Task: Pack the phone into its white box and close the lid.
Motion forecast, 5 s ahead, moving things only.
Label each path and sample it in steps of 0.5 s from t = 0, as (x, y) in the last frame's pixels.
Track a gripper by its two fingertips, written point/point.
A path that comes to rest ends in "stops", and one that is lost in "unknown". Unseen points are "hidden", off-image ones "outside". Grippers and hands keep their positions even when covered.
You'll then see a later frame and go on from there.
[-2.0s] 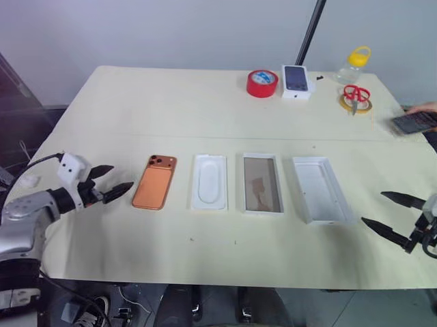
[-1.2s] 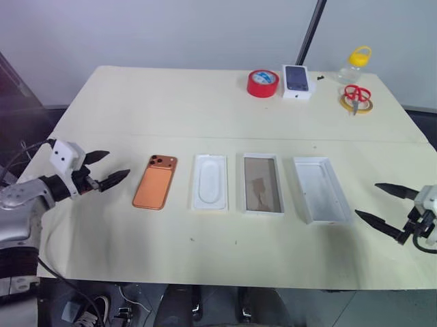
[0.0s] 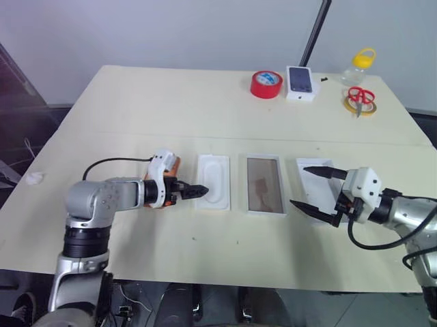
white moulded insert tray: (213, 182) (215, 181) (216, 183) (213, 175) (224, 159) (244, 178) (244, 185) (241, 187) (240, 187) stops
white box base with brown interior: (266, 185) (268, 186) (266, 185) (268, 187) (244, 188) (242, 189) (243, 189) (241, 189) (240, 188) stops
left gripper: (209, 189)/(203, 189) (206, 190)/(201, 191) (206, 187)/(203, 189) (203, 182)/(201, 183) (213, 167)/(211, 169) (231, 183)/(229, 185) (238, 187)/(235, 189) (225, 168)/(221, 171) (187, 165)/(183, 169) (158, 170)/(154, 174) (154, 175)/(149, 178)
right gripper: (290, 200)/(303, 168) (286, 199)/(300, 167) (255, 234)/(262, 198) (257, 217)/(259, 213) (234, 218)/(236, 204) (277, 215)/(285, 187) (277, 207)/(286, 180) (250, 172)/(253, 166) (220, 179)/(221, 175) (188, 186)/(190, 181) (172, 190)/(174, 185)

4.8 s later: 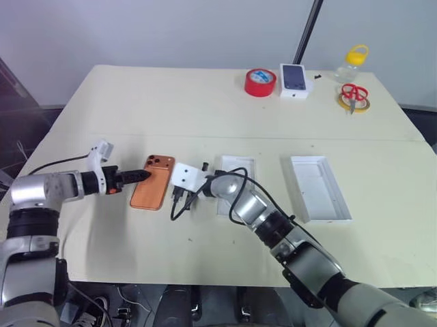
orange phone: (153, 182) (155, 181) (157, 180) (163, 180) (177, 174) (184, 171) (189, 165) (201, 156) (207, 165) (214, 174) (218, 178)
white moulded insert tray: (237, 186) (236, 186) (235, 186) (236, 186) (236, 186) (238, 186) (234, 183) (225, 179) (224, 180) stops
white box base with brown interior: (237, 187) (236, 187) (235, 187) (236, 187) (236, 187) (238, 187) (234, 184) (225, 180) (224, 182) stops
left gripper: (151, 174)/(146, 177) (158, 177)/(153, 180) (163, 180)/(159, 182) (170, 181)/(166, 183) (183, 174)/(179, 177) (190, 171)/(187, 174) (195, 165)/(191, 168) (207, 156)/(203, 159) (215, 162)/(211, 166) (224, 169)/(220, 172) (226, 175)/(222, 178)
right gripper: (172, 190)/(174, 185) (173, 191)/(175, 185) (174, 192)/(176, 186) (186, 203)/(189, 184) (217, 226)/(218, 199) (231, 227)/(231, 209) (226, 214)/(226, 208) (222, 205)/(223, 200) (235, 200)/(237, 191) (248, 195)/(251, 181) (245, 194)/(248, 179)

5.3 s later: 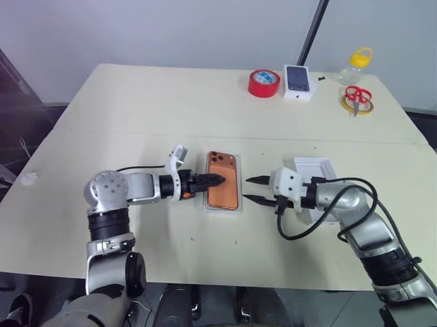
orange phone: (223, 180) (223, 182) (228, 182) (242, 184) (254, 186) (266, 187) stops
white moulded insert tray: (223, 182) (223, 182) (229, 182) (242, 184) (254, 186) (266, 188) stops
white box base with brown interior: (223, 183) (223, 183) (229, 184) (243, 185) (255, 187) (266, 189) stops
white box lid with orange phone picture: (322, 191) (322, 191) (323, 191) (325, 191) (328, 190) (330, 189) (331, 189) (328, 188) (326, 187) (309, 172) (264, 138)
left gripper: (225, 179)/(221, 181) (208, 172)/(204, 175) (204, 179)/(201, 181) (222, 188)/(219, 188) (229, 187)/(227, 186) (237, 186)/(234, 184) (207, 180)/(197, 157) (196, 200)/(193, 170) (200, 210)/(195, 179) (204, 203)/(197, 176) (208, 184)/(202, 168)
right gripper: (242, 195)/(245, 180) (245, 190)/(248, 180) (252, 184)/(253, 182) (263, 184)/(264, 182) (282, 184)/(284, 179) (300, 183)/(303, 177) (304, 181)/(327, 164) (298, 197)/(319, 188) (301, 201)/(309, 199) (296, 187)/(300, 186) (255, 153)/(258, 156)

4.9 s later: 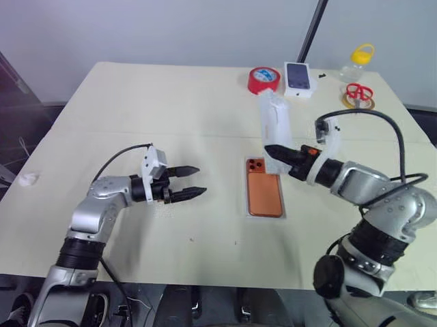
white box base with brown interior: (264, 188) (262, 188) (264, 188) (265, 188) (266, 189) (268, 189) (281, 189) (281, 189) hidden hidden hidden
white box lid with orange phone picture: (275, 132) (221, 159) (227, 174) (248, 182) (265, 187) (268, 188) (280, 187) stops
left gripper: (207, 189)/(200, 170) (212, 166)/(210, 163) (218, 177)/(216, 175) (244, 184)/(242, 182) (259, 188)/(257, 186) (241, 187)/(239, 185) (257, 188)/(255, 186) (258, 187)/(256, 185) (259, 185)/(257, 183) (262, 173)/(259, 171) (274, 166)/(269, 160)
right gripper: (264, 147)/(268, 150) (216, 178)/(221, 181) (221, 183)/(225, 185) (260, 175)/(266, 177) (295, 169)/(300, 168) (292, 177)/(295, 175) (298, 179)/(300, 178) (299, 182)/(301, 180) (300, 189)/(302, 187) (306, 179)/(309, 177) (288, 187)/(293, 181)

